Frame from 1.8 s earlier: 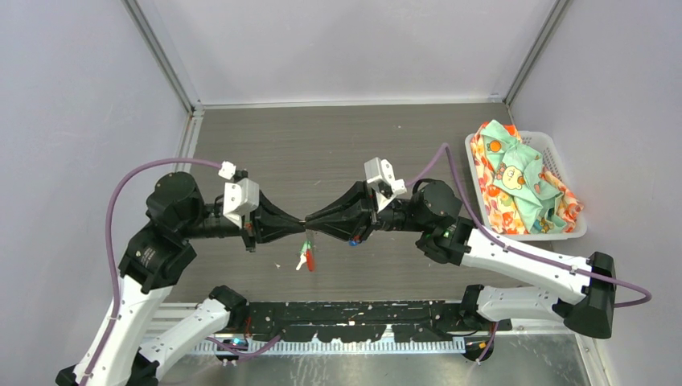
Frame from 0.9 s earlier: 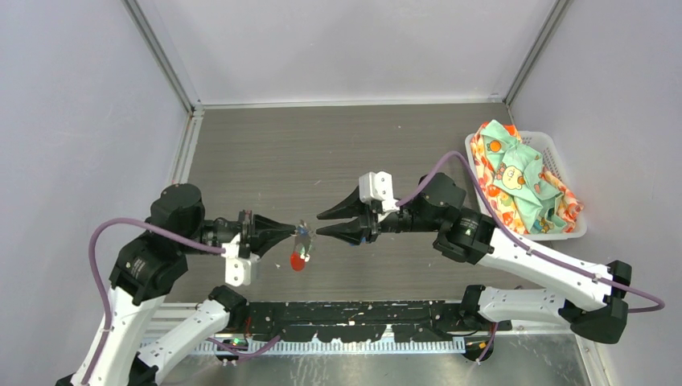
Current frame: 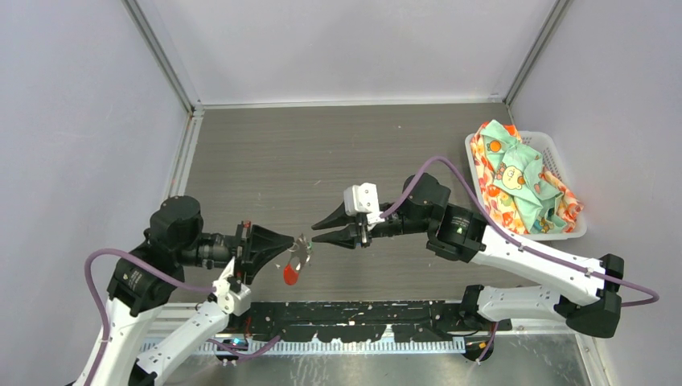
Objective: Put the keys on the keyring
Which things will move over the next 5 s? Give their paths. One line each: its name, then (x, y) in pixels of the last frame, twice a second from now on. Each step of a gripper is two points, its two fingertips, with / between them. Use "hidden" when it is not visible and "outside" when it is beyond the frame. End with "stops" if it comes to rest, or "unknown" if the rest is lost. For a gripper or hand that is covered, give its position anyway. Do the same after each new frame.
metal keyring holder with red tag: (297, 259) (304, 246) (305, 251) (304, 250) (304, 250) (307, 251) (309, 251) (307, 253) (307, 255) (299, 262) (304, 262)
robot's left gripper: (294, 241)/(294, 242) (300, 228)/(300, 229) (301, 227)/(301, 228) (301, 228)/(301, 229) (301, 228)/(301, 229) (301, 225)/(301, 231) (300, 228)/(300, 233) (302, 229)/(302, 236) (302, 234)/(302, 235) (296, 246)/(296, 247) (297, 250)/(297, 251)
robot's right gripper: (312, 238)/(311, 229) (313, 244)/(311, 234) (305, 231)/(305, 220) (304, 237)/(304, 224) (301, 232)/(301, 222) (301, 227)/(301, 227) (306, 231)/(306, 231) (304, 232)/(304, 232) (303, 236)/(303, 232) (320, 227)/(324, 206) (363, 232)/(379, 225)

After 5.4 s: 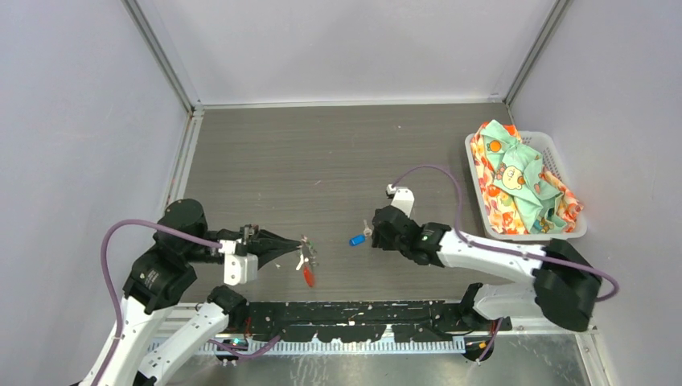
metal keyring holder with red tag: (309, 261) (306, 254) (306, 256) (305, 259) (304, 260) (304, 260) (303, 261) (302, 262) (302, 262) (308, 270) (309, 277)
key with blue tag: (360, 236) (359, 238) (358, 237) (358, 236) (358, 236) (358, 237) (358, 235) (359, 234) (359, 231) (352, 225) (338, 232)
robot's left gripper: (301, 244)/(301, 245) (300, 239)/(300, 240) (299, 241)/(299, 242) (299, 243)/(299, 244) (298, 244)/(298, 245) (298, 245)/(298, 245) (298, 245)/(298, 246) (297, 245)/(297, 246) (298, 246)/(298, 247) (305, 251)/(305, 252) (305, 261)/(305, 262)
robot's right gripper: (374, 236)/(387, 236) (362, 231)/(372, 234) (361, 233)/(369, 237) (366, 232)/(370, 233) (368, 231)/(370, 232) (361, 231)/(368, 234) (367, 230)/(369, 232) (364, 231)/(368, 234) (363, 223)/(363, 223) (349, 212)/(349, 212) (335, 225)/(335, 225)

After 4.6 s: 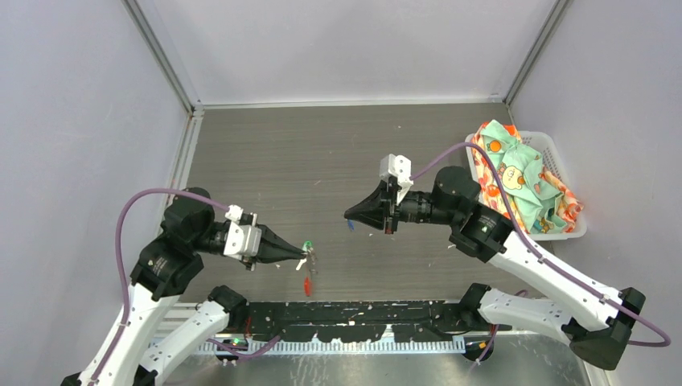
key with blue tag: (350, 223) (334, 236) (324, 251) (317, 259) (314, 258) (313, 261) (313, 261) (314, 260) (317, 263) (320, 265) hidden
robot's right gripper: (345, 213)/(345, 213) (331, 229)/(331, 229) (320, 246)/(320, 246) (311, 252)/(311, 252) (308, 253)/(308, 253) (307, 255)/(307, 255) (306, 258)/(306, 258) (307, 259)/(307, 259) (311, 261)/(311, 261) (315, 264)/(315, 264) (317, 264)/(317, 264)

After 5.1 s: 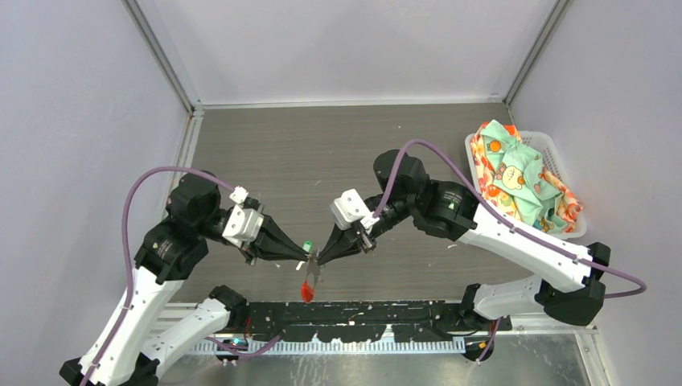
metal keyring holder with red tag: (311, 275) (315, 268) (311, 268) (311, 262) (312, 261) (312, 260) (313, 259) (313, 258) stops
key with blue tag: hidden (319, 259) (318, 254) (315, 248) (318, 247) stops
robot's left gripper: (309, 255)/(309, 256) (312, 249)/(311, 249) (311, 244)/(311, 245) (311, 239)/(311, 240) (312, 235)/(312, 236) (312, 235)/(312, 235) (312, 235)/(312, 236) (310, 228)/(309, 245) (311, 231)/(310, 239) stops
robot's right gripper: (317, 262)/(317, 262) (326, 263)/(319, 242) (317, 245)/(315, 233) (316, 242)/(314, 227) (317, 242)/(315, 231) (314, 240)/(312, 232) (312, 234)/(312, 234) (315, 231)/(315, 231) (317, 238)/(317, 238) (310, 238)/(310, 238) (310, 241)/(310, 236)

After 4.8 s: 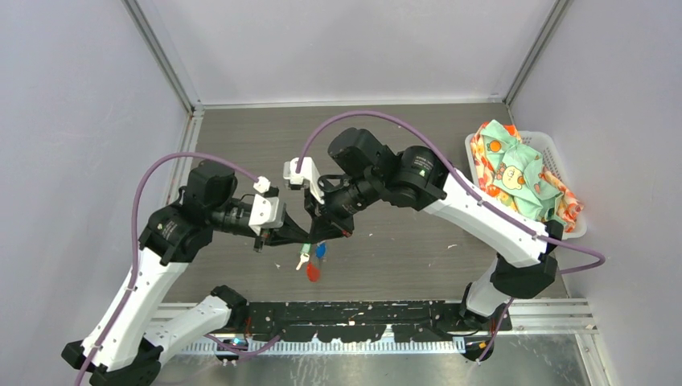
metal keyring holder with red tag: (314, 259) (323, 253) (320, 246) (318, 246) (316, 246) (317, 248) (323, 254) (319, 255) (324, 250) stops
key with blue tag: (321, 250) (325, 239) (329, 234) (327, 233) (326, 232) (328, 233) (329, 236) (329, 237) (331, 233) stops
robot's left gripper: (310, 239)/(310, 240) (316, 232)/(316, 233) (320, 226)/(320, 227) (319, 224)/(319, 224) (317, 220)/(316, 235) (312, 226)/(311, 234) (317, 229)/(315, 237) (318, 232)/(318, 233) (321, 228)/(321, 229) stops
robot's right gripper: (311, 240)/(311, 240) (322, 232)/(323, 219) (318, 223)/(320, 211) (320, 223)/(321, 215) (318, 218)/(318, 218) (320, 224)/(320, 224) (319, 228)/(319, 228) (318, 230)/(318, 230) (341, 239)/(342, 218) (340, 229)/(341, 210) (336, 227)/(336, 224)

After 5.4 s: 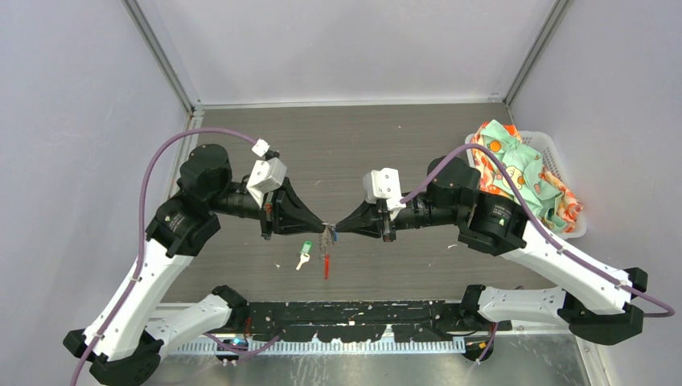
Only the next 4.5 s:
robot's right gripper: (336, 226)/(336, 226) (337, 229)/(337, 229) (336, 235)/(335, 233) (335, 226)/(335, 207) (326, 221)/(326, 220) (326, 222)/(326, 222) (326, 220)/(326, 220) (325, 221)/(325, 221) (323, 222)/(323, 222) (324, 224)/(326, 213)

